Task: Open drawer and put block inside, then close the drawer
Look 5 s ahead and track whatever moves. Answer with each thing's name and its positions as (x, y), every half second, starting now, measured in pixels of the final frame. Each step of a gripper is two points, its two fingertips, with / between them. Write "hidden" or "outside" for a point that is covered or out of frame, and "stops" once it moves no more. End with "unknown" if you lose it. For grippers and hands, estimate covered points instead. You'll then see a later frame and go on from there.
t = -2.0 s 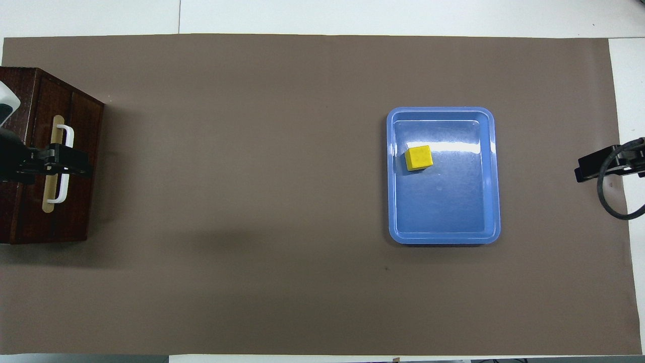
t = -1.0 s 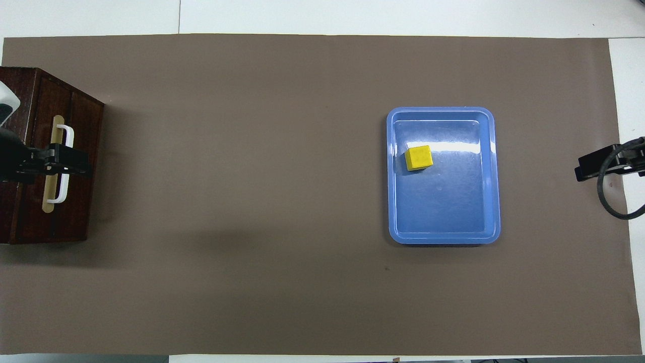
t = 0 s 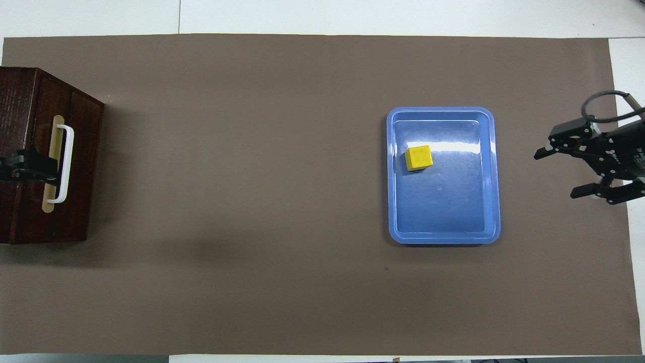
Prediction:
robot's left gripper: (52, 179)/outside (25, 182)/outside (29, 182)/outside (71, 177)/(14, 184) (106, 169)/(50, 163) (114, 157)/(64, 147) (103, 152)/(55, 143) (100, 155)/(54, 146) (101, 155)/(54, 146) (107, 157)/(62, 147) (116, 157)/(71, 147)
robot's right gripper: (578, 191)/(541, 158) (500, 190)/(487, 148) (473, 198)/(464, 159) (471, 193)/(462, 156) (463, 184)/(455, 148) (442, 174)/(437, 139) (428, 175)/(422, 140) (427, 174)/(421, 139) (427, 173)/(420, 139) (425, 174)/(418, 139) (422, 172)/(416, 142)

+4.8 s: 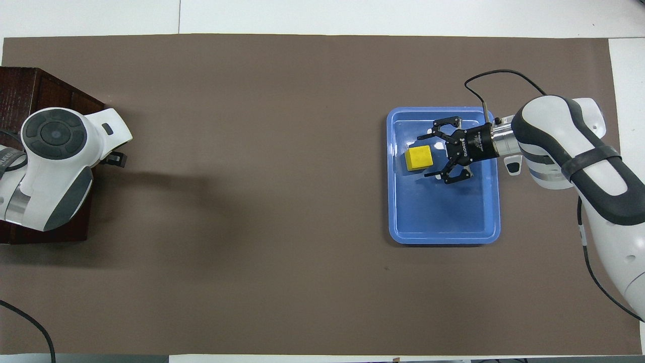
yellow block: (418, 157) (418, 157) (422, 148) (416, 143) (390, 150) (371, 150) (362, 148) (347, 148) (327, 148) (311, 146) (307, 144)
wooden drawer with white handle: (22, 162) (33, 162) (47, 162) (61, 161) (66, 161) stops
robot's left gripper: (112, 158)/(67, 147) (126, 158)/(82, 147) (141, 159)/(98, 147) (156, 162)/(114, 150) (159, 163)/(118, 151) (162, 163)/(120, 151) (160, 155)/(115, 143) (159, 143)/(110, 138) (197, 131)/(156, 161) (224, 132)/(212, 182) (258, 135)/(256, 184)
robot's right gripper: (424, 173)/(417, 140) (419, 167)/(415, 147) (416, 157)/(412, 136) (422, 154)/(416, 129) (389, 166)/(384, 139) (372, 166)/(367, 138) (364, 164)/(360, 136) (348, 162)/(344, 134) (329, 164)/(326, 135) (311, 161)/(308, 132) (305, 159)/(304, 129)

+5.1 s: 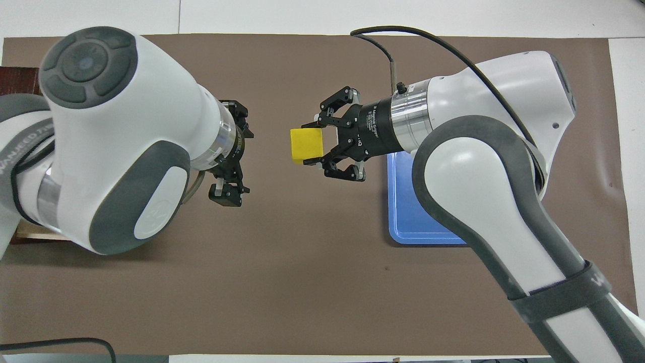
yellow block: (306, 144) (288, 145) (288, 145) (288, 145) (287, 147) (288, 148) (276, 144) (222, 129) (128, 124) (73, 142) (62, 150)
robot's left gripper: (264, 133)/(263, 182) (268, 120)/(268, 169) (273, 124)/(274, 174) (276, 131)/(277, 177) (275, 135)/(276, 165) (276, 135)/(276, 164) (272, 133)/(272, 162) (216, 112)/(211, 140) (100, 112)/(90, 138) (62, 131)/(54, 156) (59, 135)/(52, 160)
robot's right gripper: (300, 159)/(299, 129) (287, 162)/(286, 132) (288, 162)/(286, 132) (288, 162)/(286, 132) (286, 164)/(285, 134) (286, 164)/(286, 134) (296, 166)/(300, 115) (411, 141)/(409, 92) (492, 166)/(458, 129) (569, 164)/(516, 154) (620, 146)/(560, 157)

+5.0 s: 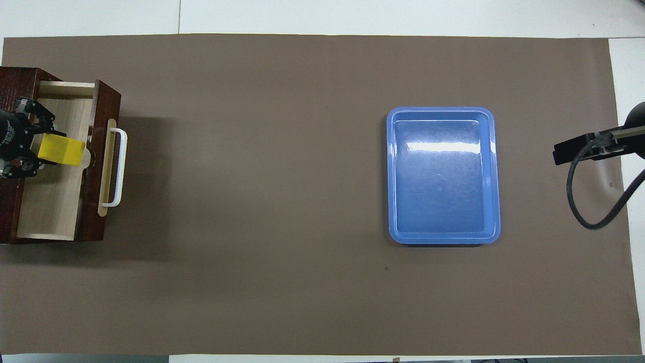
yellow block: (61, 150) (66, 154) (71, 158) (73, 160) (74, 161) (74, 161) (74, 161) (70, 161) (53, 159) (25, 158) hidden
wooden drawer with white handle: (68, 161) (68, 161) (68, 161) (68, 161) (68, 161) (68, 161) (68, 161) (64, 161) (49, 161) (26, 162) (22, 162)
robot's left gripper: (61, 136)/(54, 160) (68, 141)/(61, 164) (73, 147)/(69, 170) (73, 149)/(70, 172) (73, 148)/(70, 176) (43, 126)/(36, 171) (106, 124)/(96, 170) (114, 125)/(107, 167) (83, 123)/(73, 165) (52, 123)/(42, 164) (48, 124)/(38, 165)
robot's right gripper: (620, 146)/(560, 157) (600, 165)/(544, 167) (597, 167)/(543, 167) (600, 166)/(545, 166) (603, 178)/(548, 176) (601, 174)/(547, 172) (606, 171)/(550, 169) (610, 169)/(554, 168) stops

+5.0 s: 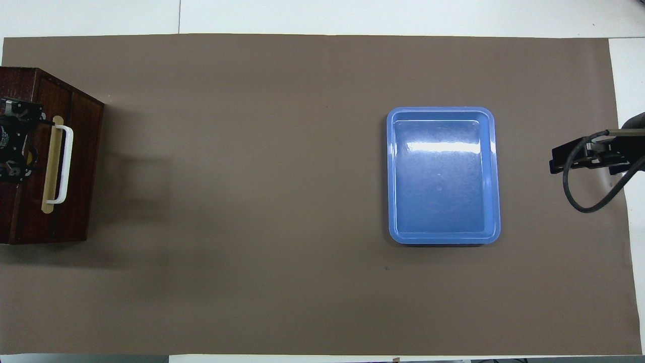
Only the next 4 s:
robot's left gripper: (48, 124)/(38, 165) (37, 110)/(21, 155) (55, 122)/(22, 158) (76, 124)/(38, 156) (88, 138)/(43, 157) (95, 145)/(47, 155) (94, 154)/(43, 162) stops

